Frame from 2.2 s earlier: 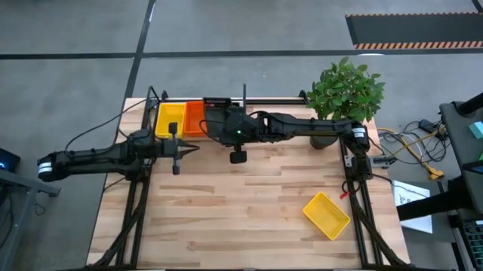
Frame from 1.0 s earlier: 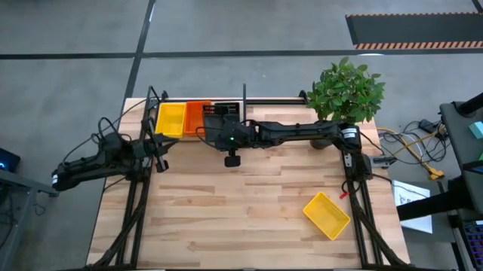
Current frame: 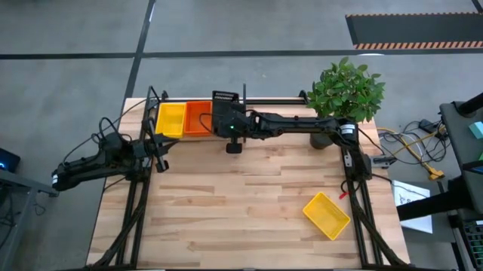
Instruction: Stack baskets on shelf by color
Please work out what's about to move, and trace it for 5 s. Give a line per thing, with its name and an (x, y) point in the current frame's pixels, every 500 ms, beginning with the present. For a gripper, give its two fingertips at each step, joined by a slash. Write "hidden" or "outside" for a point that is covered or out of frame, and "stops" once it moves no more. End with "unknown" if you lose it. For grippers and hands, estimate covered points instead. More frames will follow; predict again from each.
yellow plastic basket: (326, 215) (326, 215) (326, 215) (326, 215) (326, 215) (326, 215) (326, 215) (326, 215) (326, 215) (322, 210) (317, 203)
robot's left gripper: (180, 140)/(180, 140) (180, 140)/(180, 140) (180, 140)/(180, 140) (180, 140)/(180, 140) (180, 140)/(180, 140) (181, 141)/(181, 141) (179, 140)/(179, 140) (182, 138)/(182, 138) (195, 137)/(195, 137) (194, 133)/(194, 133) (193, 132)/(193, 132)
robot's right gripper: (224, 127)/(224, 127) (224, 130)/(224, 130) (224, 130)/(224, 130) (227, 129)/(227, 129) (227, 131)/(227, 127) (227, 128)/(227, 125) (236, 144)/(236, 143) (258, 173)/(258, 173) (285, 190)/(285, 190) (308, 220)/(312, 214) (305, 219)/(309, 212)

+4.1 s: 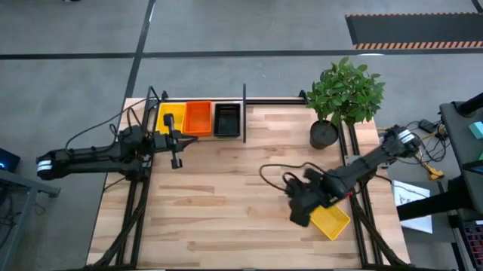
yellow plastic basket: (326, 215) (321, 208) (316, 201) (303, 191) (268, 175) (252, 172) stops
robot's left gripper: (196, 137)/(196, 137) (193, 133)/(193, 133) (193, 132)/(193, 132) (203, 145)/(203, 145) (212, 183)/(212, 183) (224, 189)/(223, 194) (228, 181)/(227, 191) (235, 183)/(234, 193) (241, 185)/(239, 194) (248, 184)/(245, 194) (251, 181)/(248, 190)
robot's right gripper: (292, 198)/(292, 197) (308, 221)/(312, 215) (304, 217)/(306, 212) (292, 206)/(292, 206) (267, 196)/(267, 196) (255, 191)/(255, 191) stops

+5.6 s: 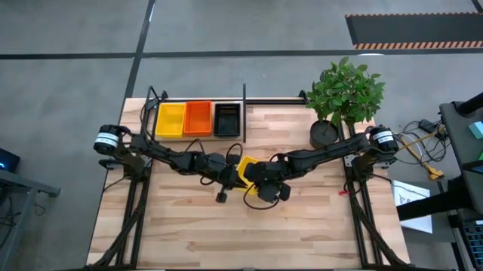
yellow plastic basket: (251, 176) (234, 161) (216, 147) (197, 132) (175, 121) (167, 119) (168, 119) stops
robot's left gripper: (249, 187)/(249, 187) (244, 184)/(244, 184) (221, 168)/(221, 168) (196, 148)/(196, 148) (179, 133)/(179, 133) (174, 133)/(174, 133) (174, 132)/(174, 132) (176, 130)/(176, 130) (180, 130)/(180, 130) (179, 126)/(179, 130) (191, 129)/(192, 132)
robot's right gripper: (255, 191)/(254, 190) (258, 184)/(254, 180) (268, 176)/(266, 174) (272, 183)/(271, 182) (268, 187)/(267, 186) stops

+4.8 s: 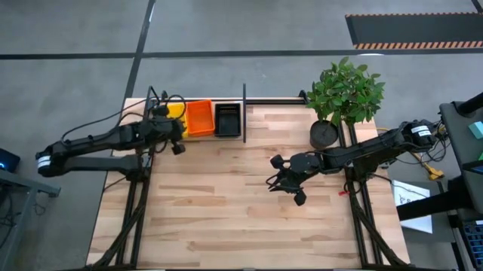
robot's left gripper: (184, 122)/(186, 126) (185, 139)/(185, 139) (188, 136)/(188, 137) (172, 150)/(172, 150) (167, 142)/(167, 142) (164, 144)/(164, 145) (163, 135)/(163, 135) (184, 144)/(184, 144) (207, 123)/(207, 123) (197, 130)/(197, 131) (194, 132)/(194, 132)

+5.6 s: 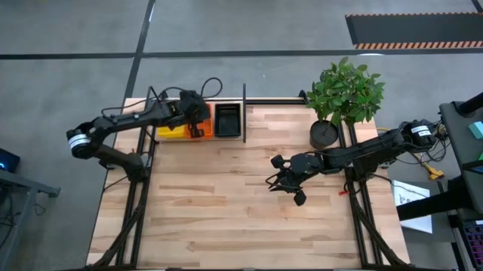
robot's left gripper: (204, 112)/(204, 112) (211, 112)/(211, 112) (211, 112)/(211, 112) (218, 131)/(218, 131) (225, 147)/(225, 147) (227, 135)/(227, 135) (230, 153)/(230, 153) (199, 150)/(199, 150) (186, 148)/(186, 148) stops
robot's right gripper: (269, 190)/(268, 189) (269, 190)/(268, 189) (269, 190)/(268, 189) (261, 182)/(260, 181) (251, 167)/(251, 166) (253, 168)/(252, 167) (256, 171)/(256, 170) (272, 166)/(272, 166) (290, 160)/(290, 160) (303, 154)/(303, 154) (304, 153)/(304, 153)

